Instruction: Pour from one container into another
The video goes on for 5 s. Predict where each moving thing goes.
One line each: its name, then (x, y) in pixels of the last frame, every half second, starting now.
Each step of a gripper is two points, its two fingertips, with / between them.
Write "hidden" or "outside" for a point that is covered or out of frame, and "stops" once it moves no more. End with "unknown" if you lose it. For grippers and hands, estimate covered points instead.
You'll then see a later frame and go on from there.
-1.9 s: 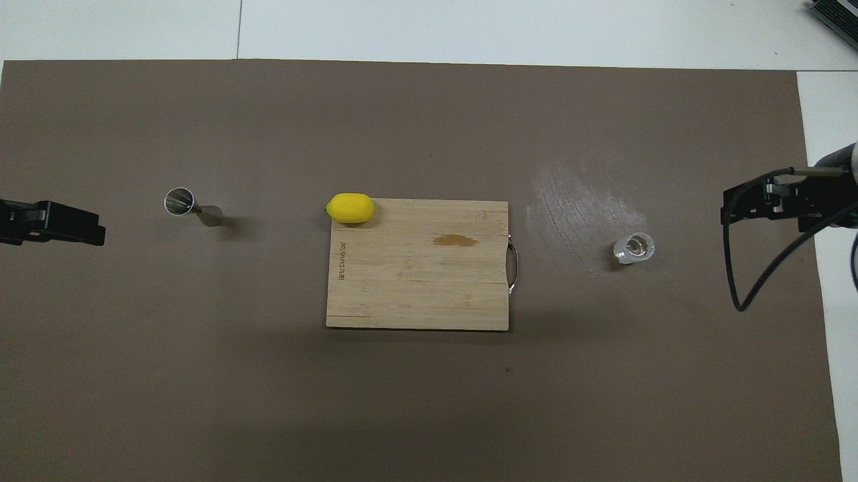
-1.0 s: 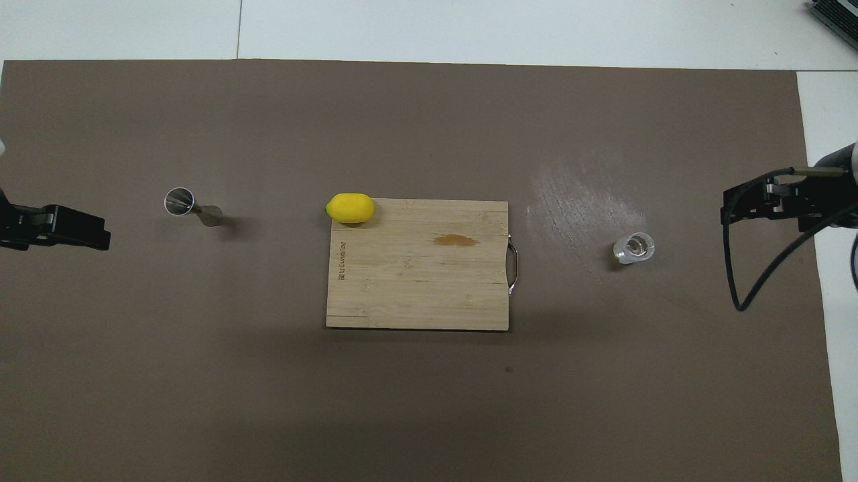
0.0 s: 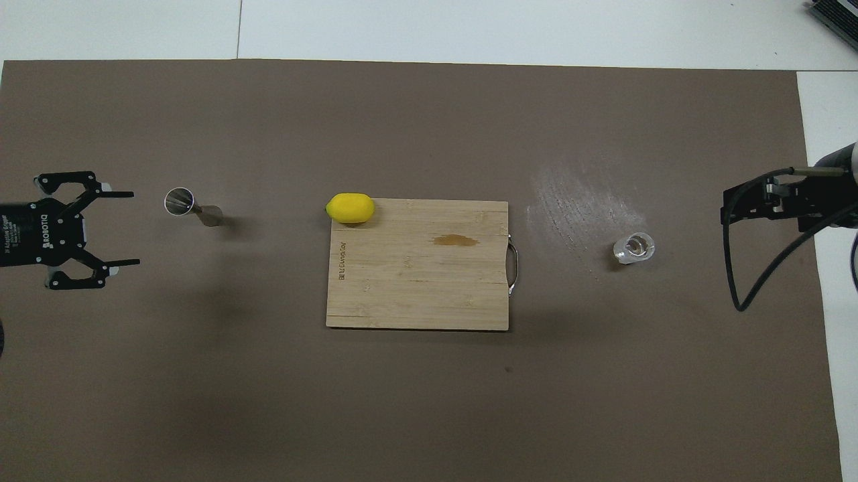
metal jigger: (192, 208) (192, 208) (192, 208) (192, 208) (192, 208) (192, 208) (192, 208) (192, 206) (191, 201) (217, 180) (290, 170)
robot's left gripper: (127, 194)/(136, 255) (127, 196)/(157, 239) (143, 197)/(175, 231) (150, 190)/(184, 222) (160, 188)/(194, 219) (167, 191)/(197, 218) (171, 187)/(198, 212) (171, 188)/(196, 209) (173, 187)/(193, 203) (191, 160)/(210, 179) (267, 141)/(284, 162)
robot's right gripper: (803, 223)/(729, 216) (803, 223)/(729, 216) (803, 223)/(729, 216) (803, 223)/(729, 216) (803, 223)/(729, 216) (803, 223)/(729, 216) (803, 223)/(729, 216) (803, 223)/(729, 216) (804, 223)/(730, 216) (810, 223)/(736, 215) (821, 223)/(749, 205)

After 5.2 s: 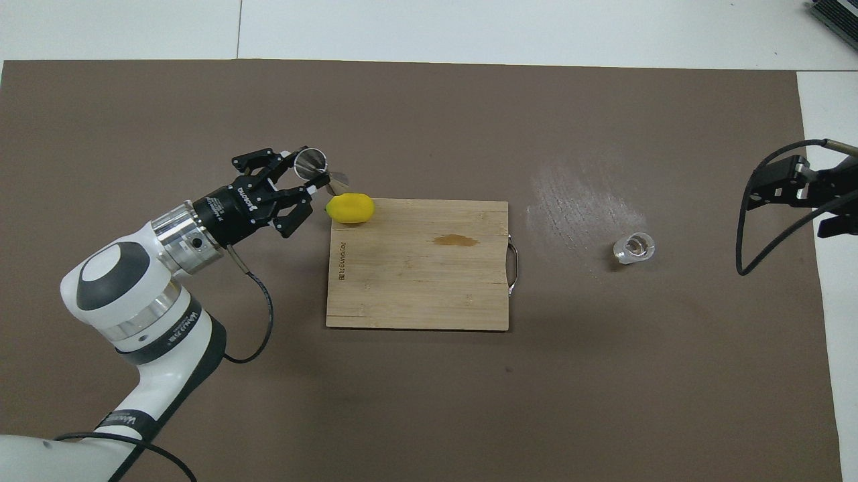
metal jigger: (319, 170) (398, 197) (441, 212) (467, 221) (469, 229) stops
robot's left gripper: (306, 148)/(323, 170) (396, 182)/(412, 207) (446, 190)/(460, 215) (465, 203)/(479, 228) (468, 211)/(482, 235) (465, 212)/(479, 236) (453, 203)/(479, 248) (420, 163)/(452, 211) (354, 131)/(372, 189) (276, 133)/(261, 185) (202, 140)/(160, 178)
robot's right gripper: (824, 228)/(753, 202) (806, 242)/(751, 197) (771, 255)/(737, 202) (739, 259)/(711, 210) (706, 255)/(680, 212) (670, 256)/(649, 215) (649, 263)/(629, 223) (638, 265)/(620, 225) (633, 264)/(617, 227) (631, 263)/(616, 230) (630, 258)/(619, 233)

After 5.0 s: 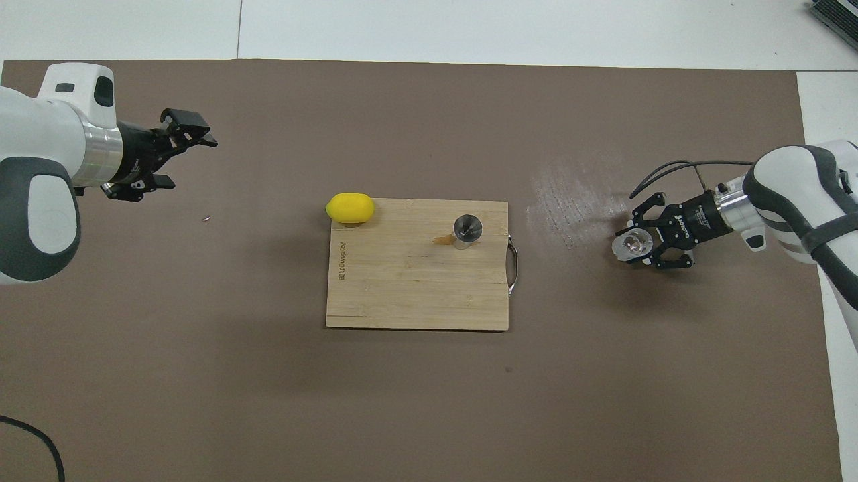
small clear glass: (633, 245) (628, 234) (619, 225) (571, 210) (519, 206) (495, 212) (494, 214) (487, 223) (482, 225) (480, 223) (486, 218)
robot's left gripper: (208, 139)/(170, 178) (156, 178)/(94, 190) (132, 222)/(60, 227) (101, 232)/(24, 240) stops
robot's right gripper: (629, 259)/(618, 234) (628, 247)/(619, 222) (620, 240)/(612, 215) (569, 228)/(563, 200) (511, 224)/(508, 195) (493, 231)/(488, 202) (495, 231)/(487, 203) (496, 236)/(485, 209) (495, 236)/(482, 210) (490, 236)/(478, 209) (494, 232)/(483, 205)

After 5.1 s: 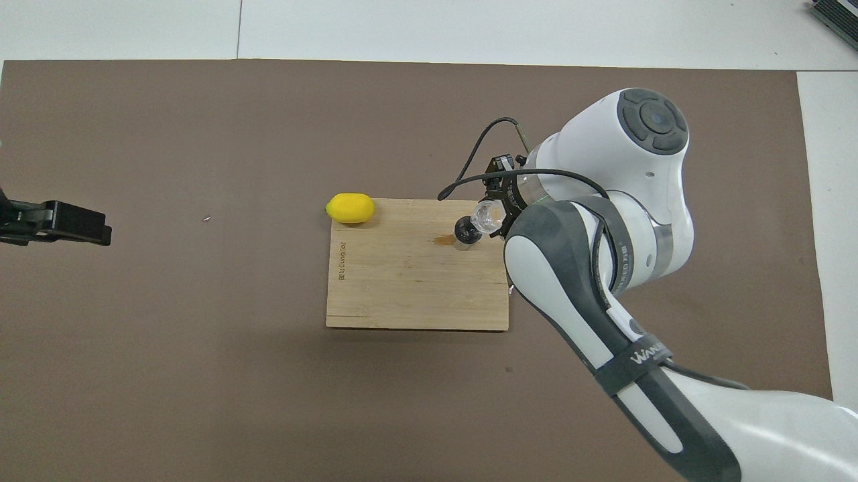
small clear glass: (488, 217) (505, 210) (556, 211) (607, 228) (624, 239) stops
robot's right gripper: (495, 231)/(485, 204) (506, 227)/(499, 199) (553, 228)/(549, 200) (602, 241)/(599, 215) (621, 251)/(618, 226) (624, 257)/(620, 228) (670, 263)/(664, 218) (696, 252)/(678, 209) (662, 245)/(619, 219) (680, 245)/(625, 239) (779, 227)/(707, 220)

